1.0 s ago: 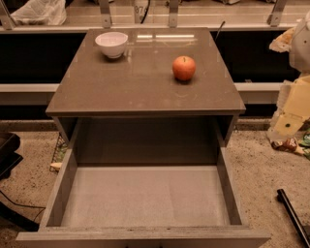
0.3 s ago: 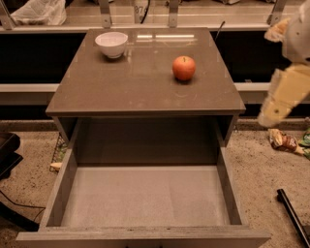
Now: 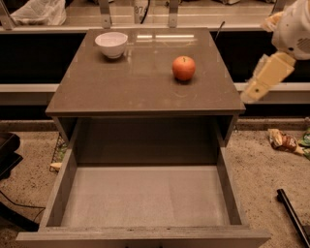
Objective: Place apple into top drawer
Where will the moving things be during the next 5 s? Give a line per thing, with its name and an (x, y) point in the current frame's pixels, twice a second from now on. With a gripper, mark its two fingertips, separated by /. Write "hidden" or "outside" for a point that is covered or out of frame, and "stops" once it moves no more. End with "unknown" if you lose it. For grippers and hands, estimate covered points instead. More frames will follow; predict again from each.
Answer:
robot gripper with yellow fingers: (246, 99)/(263, 26) (224, 71)/(254, 11) (212, 59)/(248, 10) (205, 62)/(239, 19) (198, 65)/(229, 28) (189, 71)/(217, 36) (179, 76)/(206, 45) (172, 78)/(194, 53) (169, 74)/(180, 58) stops

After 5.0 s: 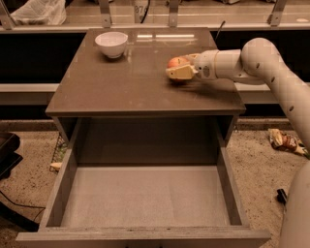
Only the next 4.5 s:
red apple: (179, 69) (184, 65) (183, 86) (177, 117) (166, 145) (161, 150) (148, 167) (142, 178) stops
robot gripper with yellow fingers: (168, 73)/(178, 59) (172, 69)/(185, 52) (170, 93)/(182, 72) (165, 126)/(175, 103) (155, 155)/(163, 131) (150, 161)/(158, 137) (138, 178)/(145, 154) (133, 189)/(140, 165) stops

